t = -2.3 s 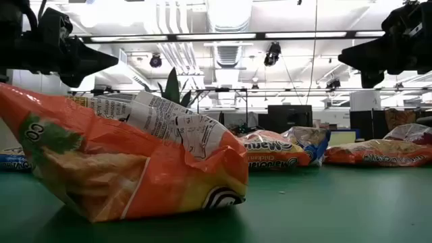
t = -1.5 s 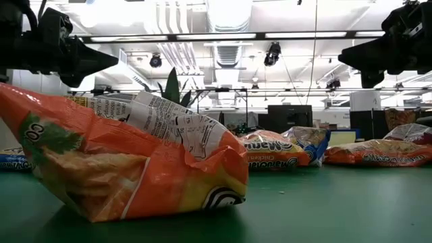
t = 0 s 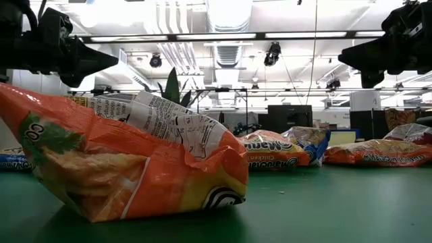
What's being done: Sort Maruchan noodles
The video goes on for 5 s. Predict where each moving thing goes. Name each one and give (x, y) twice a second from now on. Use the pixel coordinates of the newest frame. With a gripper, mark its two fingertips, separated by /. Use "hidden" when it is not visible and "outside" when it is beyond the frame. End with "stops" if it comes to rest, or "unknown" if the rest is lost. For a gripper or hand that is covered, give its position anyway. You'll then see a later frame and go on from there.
robot's left gripper: (117, 61)/(117, 61) (117, 61)/(117, 61) (117, 61)/(117, 61) (117, 61)/(117, 61) (117, 58)/(117, 58) (114, 31)/(114, 31) (118, 40)/(118, 40) outside (184, 23)/(184, 23) (206, 68)/(206, 68) (209, 90)/(209, 90)
robot's right gripper: (341, 69)/(338, 72) (341, 69)/(338, 72) (341, 69)/(338, 72) (340, 71)/(337, 71) (341, 62)/(338, 66) (334, 38)/(332, 44) (320, 66)/(320, 70) (308, 35)/(309, 38) (296, 47)/(298, 51) (284, 84)/(287, 87) (282, 119)/(285, 122)

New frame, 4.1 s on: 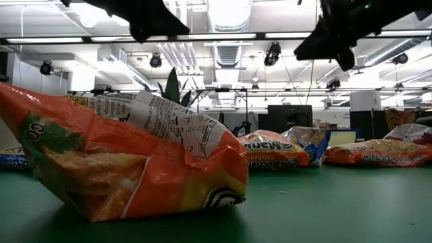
robot's left gripper: (189, 35)/(189, 35) (207, 75)/(207, 75) (210, 91)/(210, 91) (218, 100)/(218, 100) (231, 117)/(231, 117) (227, 116)/(227, 116) (233, 124)/(233, 124) (232, 146)/(232, 146) (227, 150)/(227, 150) stops
robot's right gripper: (294, 55)/(296, 58) (284, 94)/(286, 97) (280, 122)/(283, 124) (270, 115)/(273, 117) (267, 113)/(270, 116) (264, 111)/(271, 117) (263, 110)/(272, 119) (272, 121)/(283, 130) (273, 132)/(285, 139) (256, 139)/(266, 149) (246, 139)/(253, 147)

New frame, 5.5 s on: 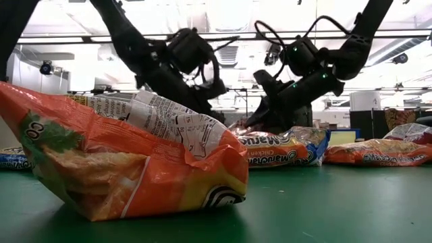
red ramen packet: (244, 134) (272, 121) (299, 108) (322, 100) (327, 112) (330, 121) (331, 121) (333, 120) (332, 126) (331, 134) (332, 133)
robot's left gripper: (221, 138)/(221, 138) (211, 93)/(211, 93) (205, 58)/(205, 58) (204, 59)/(204, 59) (189, 52)/(189, 52) (181, 47)/(181, 47) stops
robot's right gripper: (246, 127)/(246, 127) (249, 101)/(249, 101) (297, 81)/(297, 81) (327, 93)/(327, 93) (328, 105)/(328, 105) (332, 113)/(332, 113) (332, 110)/(332, 110) (334, 110)/(334, 110) (333, 116)/(333, 116) (334, 129)/(335, 129) (328, 123)/(336, 118)

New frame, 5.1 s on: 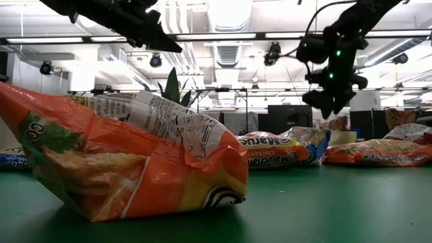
blue ramen packet: (301, 146) (301, 146) (301, 146) (301, 146) (301, 146) (301, 146) (301, 146) (301, 146) (301, 146) (298, 147) (288, 116)
robot's left gripper: (180, 50)/(180, 50) (181, 49)/(181, 49) (182, 50)/(182, 50) (180, 55)/(180, 55) (178, 59)/(178, 59) (176, 66)/(176, 66) (176, 66)/(176, 66) (176, 66)/(176, 66) (176, 65)/(176, 65) (177, 63)/(177, 63) (183, 39)/(183, 39)
robot's right gripper: (326, 119)/(334, 115) (314, 100)/(324, 101) (282, 91)/(290, 95) (252, 92)/(258, 102) (283, 92)/(289, 105) (309, 106)/(316, 117) (295, 108)/(302, 119) (294, 123)/(303, 133) (287, 129)/(296, 140) (289, 141)/(293, 147) (284, 118)/(284, 118)

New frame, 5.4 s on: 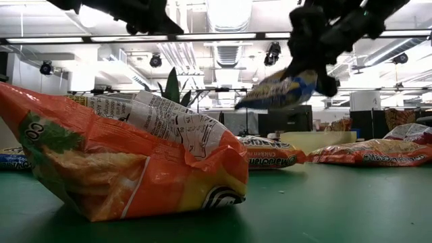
robot's left gripper: (182, 32)/(182, 32) (181, 30)/(181, 30) (181, 31)/(181, 31) (181, 32)/(181, 32) (181, 31)/(181, 31) (181, 31)/(181, 31) (181, 31)/(181, 31) (182, 36)/(182, 36) (196, 55)/(196, 55) (210, 92)/(210, 92) (207, 133)/(207, 133)
robot's right gripper: (283, 79)/(283, 79) (331, 18)/(331, 18) outside outside outside outside outside outside (341, 39)/(341, 39) (280, 72)/(280, 72) (274, 82)/(274, 82)

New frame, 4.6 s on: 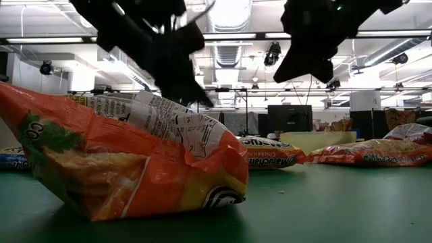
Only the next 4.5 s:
orange chicken ramen packet: (256, 153) (256, 153) (248, 150) (248, 150) (242, 148) (235, 145) (225, 130) (220, 121) (221, 119) (222, 116)
robot's left gripper: (211, 107)/(211, 107) (207, 134)/(207, 134) (202, 155)/(202, 155) (202, 155)/(202, 155) (202, 155)/(202, 155) (201, 126)/(201, 126) (199, 65)/(199, 64) (207, 98)/(213, 91) (211, 115)/(217, 110) (210, 115)/(211, 114)
robot's right gripper: (277, 78)/(277, 78) (274, 83)/(274, 83) (286, 92)/(295, 106) (271, 113)/(289, 136) (235, 125)/(253, 154) (238, 132)/(241, 139) (230, 124)/(231, 125) (231, 117)/(232, 116) (231, 117)/(232, 116) (230, 114)/(232, 112)

